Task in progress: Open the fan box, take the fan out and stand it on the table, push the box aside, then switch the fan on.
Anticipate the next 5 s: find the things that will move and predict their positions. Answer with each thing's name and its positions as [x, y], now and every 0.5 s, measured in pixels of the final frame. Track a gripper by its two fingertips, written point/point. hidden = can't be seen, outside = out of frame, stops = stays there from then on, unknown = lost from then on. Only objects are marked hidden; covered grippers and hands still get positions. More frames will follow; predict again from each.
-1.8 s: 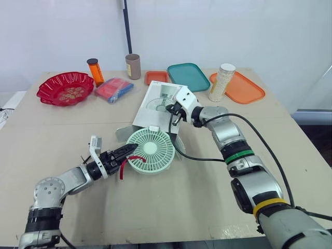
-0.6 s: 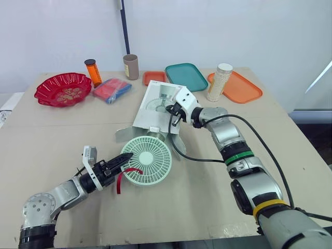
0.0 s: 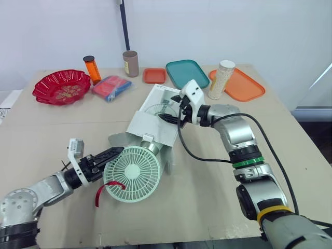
left gripper: [124, 148]/[123, 155] [110, 164]/[106, 163] [108, 172]/[100, 151] [106, 156]/[97, 133] [103, 159]/[98, 133] [107, 169]/[106, 146] [116, 173]/[115, 154] [117, 175]/[117, 163] [117, 176]/[116, 171] [118, 174]/[118, 167] [124, 175]/[124, 169]
right gripper: [158, 115]/[171, 98] [176, 124]/[185, 103] [181, 152]/[185, 127] [181, 157]/[183, 132] [182, 163]/[183, 137] [186, 172]/[184, 143] stops

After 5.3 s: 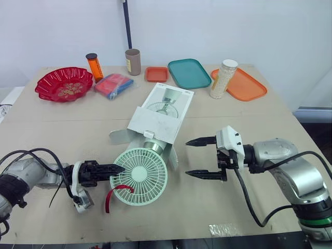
mint green desk fan: [142, 169] [140, 163] [137, 161] [132, 151] [121, 139] [103, 130] [85, 125] [64, 123] [45, 123] [29, 120] [27, 128]
left gripper: [125, 175]/[126, 169] [120, 173]/[121, 160] [118, 179]/[118, 158] [117, 167]/[110, 147] [111, 154]/[96, 139] [94, 146]/[76, 134] [74, 140]/[55, 130] [51, 137]/[31, 127] [30, 135]/[11, 126] [9, 132]/[0, 125] [6, 139]/[0, 130]
right gripper: [185, 172]/[185, 144] [182, 175]/[181, 146] [179, 173]/[178, 144] [178, 173]/[175, 145] [176, 171]/[172, 143] [175, 171]/[170, 143] [173, 171]/[169, 143] [171, 168]/[167, 140] [167, 157]/[164, 128] [163, 148]/[162, 120] [161, 145]/[161, 118]

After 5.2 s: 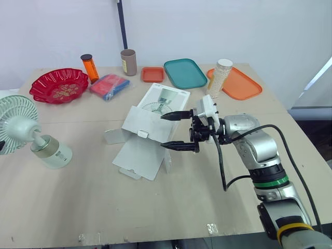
white cardboard fan box: [153, 123] [153, 123] [153, 123] [153, 123] [153, 123] [153, 123] [156, 123] [158, 123] [157, 120] [181, 120] [222, 123]
left gripper: [5, 142]/[0, 133] [8, 146]/[0, 135] outside outside [104, 113]/[80, 90] [120, 147]/[103, 131] [123, 149]/[107, 134] [126, 152]/[110, 136] [127, 155]/[110, 141] [130, 157]/[114, 143] [135, 159]/[121, 144]
right gripper: [160, 144]/[160, 117] [161, 147]/[161, 120] [161, 149]/[161, 122] [161, 149]/[160, 122] [160, 147]/[161, 120] [161, 150]/[171, 130] [170, 145]/[177, 133] [179, 140]/[182, 135] [180, 135]/[182, 132] [204, 136]/[207, 134] [247, 143]/[250, 140]

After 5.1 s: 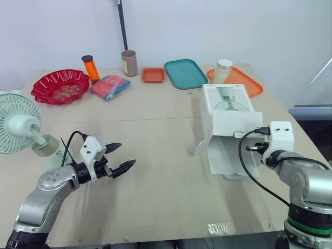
white cardboard fan box: [230, 124] [243, 125] [248, 125] stops
left gripper: [136, 160]/[122, 144] [139, 159]/[126, 143] [138, 163]/[124, 147] [134, 170]/[118, 153] [121, 174]/[100, 160] [71, 170]/[39, 168] [26, 172]/[0, 173] [4, 161]/[0, 162] [4, 150]/[0, 149] [16, 140]/[0, 135] [11, 139]/[0, 133]
right gripper: [255, 145]/[258, 142] [263, 141]/[279, 130] [242, 139]/[259, 124] [202, 140]/[213, 119] [168, 141]/[172, 117] [154, 142]/[155, 118] [145, 136]/[145, 114] [143, 139]/[143, 116] [144, 141]/[145, 117] [145, 141]/[147, 118] [146, 143]/[148, 119]

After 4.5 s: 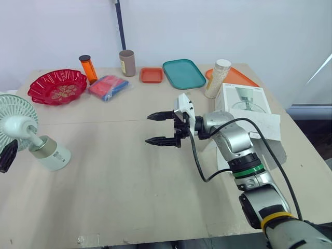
mint green desk fan: [28, 130] [26, 131] [58, 119] [90, 108] [100, 105] [104, 103] [105, 103] [105, 103] [114, 102] [138, 115] [159, 130]
left gripper: [16, 140]/[0, 135] [11, 139]/[0, 133] [48, 126]/[34, 121] [85, 114]/[67, 109] [96, 110]/[79, 106] [101, 109]/[83, 104] [101, 109]/[83, 104] [104, 110]/[82, 104] [75, 107]/[49, 100] [85, 121]/[71, 117] [107, 138]/[105, 137]
right gripper: [145, 141]/[147, 118] [146, 143]/[148, 119] [131, 132]/[139, 112] [116, 121]/[129, 104] [111, 119]/[125, 104] [109, 118]/[121, 106] [110, 117]/[119, 108] [112, 115]/[119, 109] [120, 113]/[127, 107] [143, 126]/[148, 119] [163, 141]/[166, 133]

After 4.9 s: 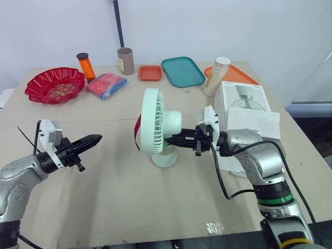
mint green desk fan: [160, 128] [155, 136] [151, 136] [151, 136] [151, 136] [151, 136] [151, 136] [154, 136] [158, 135] [166, 133] [163, 126]
left gripper: [102, 136]/[100, 135] [127, 145]/[125, 144] [146, 157]/[144, 155] [150, 157]/[149, 155] [152, 157]/[150, 155] [152, 157]/[151, 154] [153, 156]/[151, 154] [145, 153]/[144, 151] [133, 148]/[131, 146] [115, 155]/[110, 149] [120, 162]/[107, 148]
right gripper: [164, 140]/[167, 132] [159, 148]/[161, 140] [157, 147]/[159, 139] [157, 147]/[159, 139] [157, 147]/[159, 139] [157, 148]/[159, 139] [157, 148]/[159, 140] [159, 148]/[161, 139] [161, 147]/[163, 139] [170, 144]/[171, 135] [165, 137]/[168, 129]

